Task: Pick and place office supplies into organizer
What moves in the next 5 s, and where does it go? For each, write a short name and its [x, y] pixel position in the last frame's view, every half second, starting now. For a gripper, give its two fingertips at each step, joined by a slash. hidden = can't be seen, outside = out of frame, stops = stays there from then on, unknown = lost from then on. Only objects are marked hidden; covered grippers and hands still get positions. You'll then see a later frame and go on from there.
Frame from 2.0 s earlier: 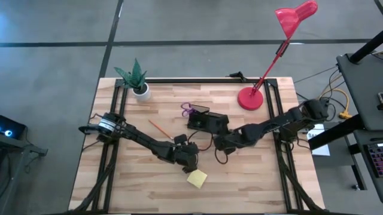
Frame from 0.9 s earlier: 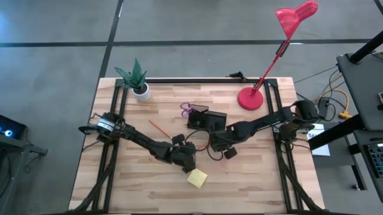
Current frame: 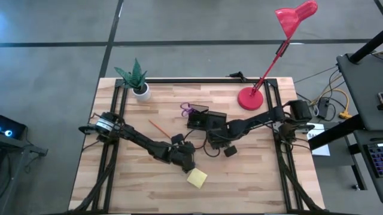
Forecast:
robot's left gripper: [192, 151]/[192, 151] [184, 143]/[184, 143] [179, 142]/[179, 142] [169, 140]/[169, 140] [168, 141]/[168, 141] [167, 141]/[167, 141] [150, 128]/[150, 129] [153, 123]/[153, 123] [150, 120]/[150, 120] [151, 119]/[151, 119] [151, 122]/[151, 122]
robot's right gripper: [218, 141]/[217, 140] [221, 120]/[221, 120] [223, 86]/[223, 86] [220, 97]/[220, 97] [212, 103]/[211, 102] [214, 106]/[211, 101] [192, 152]/[192, 144] [178, 145]/[178, 145] [173, 139]/[173, 139] stops

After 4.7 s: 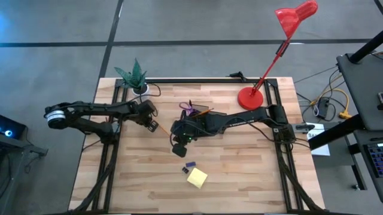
robot's left gripper: [151, 121]/[151, 121] [157, 114]/[157, 114] [164, 115]/[164, 115] [162, 115]/[162, 115] [162, 117]/[162, 117] [165, 113]/[165, 113] [165, 116]/[165, 116] [158, 120]/[158, 120] [153, 122]/[153, 122] stops

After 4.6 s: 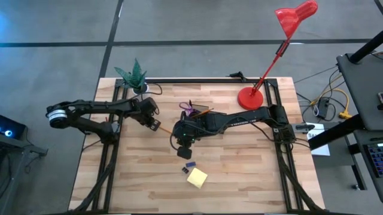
robot's right gripper: [177, 143]/[178, 142] [177, 143]/[177, 142] [177, 143]/[177, 142] [181, 146]/[181, 145] [176, 141]/[177, 136] [180, 144]/[182, 137] [178, 142]/[181, 136] stops

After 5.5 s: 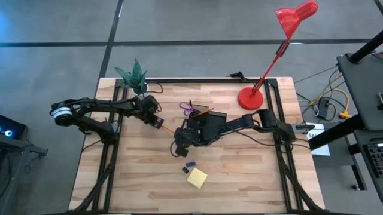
orange pencil: [168, 130] [169, 131] [179, 130] [212, 116] [210, 112] hidden hidden hidden [200, 113] stops
robot's left gripper: [158, 123]/[158, 123] [161, 117]/[161, 117] [158, 103]/[158, 103] [156, 104]/[156, 104] [161, 110]/[161, 110] [160, 105]/[160, 105] [160, 105]/[160, 105] [161, 106]/[161, 106] [169, 142]/[169, 142] [166, 167]/[166, 167] [166, 173]/[166, 173]
robot's right gripper: [179, 137]/[179, 135] [180, 135]/[180, 135] [192, 133]/[192, 132] [228, 117]/[228, 117] [223, 107]/[223, 107] [215, 105]/[215, 105] [207, 110]/[206, 109] [207, 121]/[203, 115] [212, 159]/[207, 151] [190, 177]/[188, 168] [178, 176]/[179, 167]

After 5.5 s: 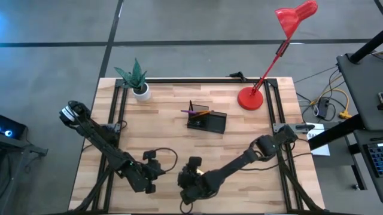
robot's left gripper: [165, 174]/[165, 174] [166, 174]/[166, 174] [166, 173]/[166, 173] [166, 172]/[166, 172] [162, 154]/[162, 154] [156, 149]/[156, 149] [159, 141]/[159, 141] [160, 142]/[160, 142] [160, 142]/[160, 142] [161, 145]/[161, 145] [165, 151]/[165, 151]
robot's right gripper: [182, 175]/[184, 167] [184, 174]/[185, 168] [184, 170]/[184, 168] [186, 159]/[186, 159] [207, 121]/[207, 121] [214, 120]/[215, 120] [204, 120]/[205, 120] [200, 122]/[200, 122] [201, 124]/[204, 122] [198, 159]/[197, 151] [192, 168]/[192, 161]

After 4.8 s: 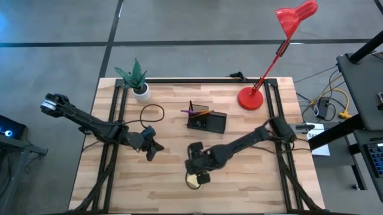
robot's left gripper: [164, 148]/[164, 148] [164, 151]/[164, 151] [164, 151]/[164, 151] [164, 151]/[164, 151] [165, 150]/[165, 150] [165, 150]/[165, 150] [165, 151]/[165, 151] [165, 151]/[165, 151] [166, 151]/[166, 151] [166, 150]/[166, 150] [166, 155]/[166, 155]
robot's right gripper: [193, 167]/[191, 160] [191, 168]/[190, 161] [192, 168]/[192, 162] [192, 165]/[192, 163] [191, 156]/[191, 154] [219, 146]/[220, 144] [218, 137]/[220, 136] [201, 130]/[202, 129] [196, 124]/[197, 122] [194, 126]/[198, 121] [202, 169]/[203, 162]

